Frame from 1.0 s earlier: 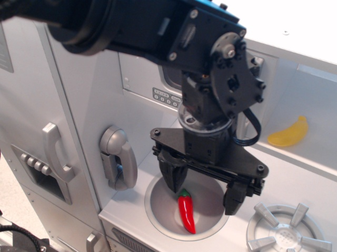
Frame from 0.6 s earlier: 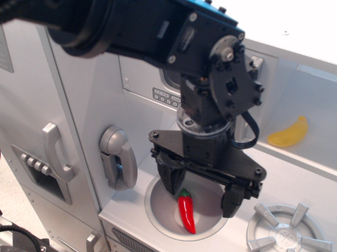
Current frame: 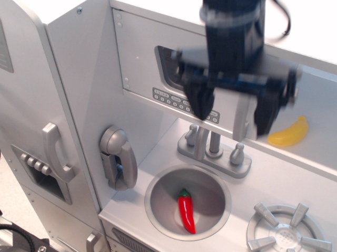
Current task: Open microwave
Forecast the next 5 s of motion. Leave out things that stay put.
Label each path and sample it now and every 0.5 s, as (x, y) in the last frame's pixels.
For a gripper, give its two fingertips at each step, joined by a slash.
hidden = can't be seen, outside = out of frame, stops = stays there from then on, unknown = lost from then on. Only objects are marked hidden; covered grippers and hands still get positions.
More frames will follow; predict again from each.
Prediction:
white microwave door: (188, 75) (188, 75) (188, 75) (188, 75) (188, 75) (182, 84) (180, 87) (180, 88) (180, 88) (168, 94) (133, 104)
black robot gripper: (203, 120)/(262, 135) (211, 104)/(264, 115) (220, 113)/(271, 126) (231, 105)/(262, 112) (234, 103)/(252, 107) (211, 120)/(228, 126) (212, 142)/(256, 158) (271, 159)/(329, 178) (299, 135)/(336, 151) (242, 107)/(298, 117) (169, 110)/(218, 126)

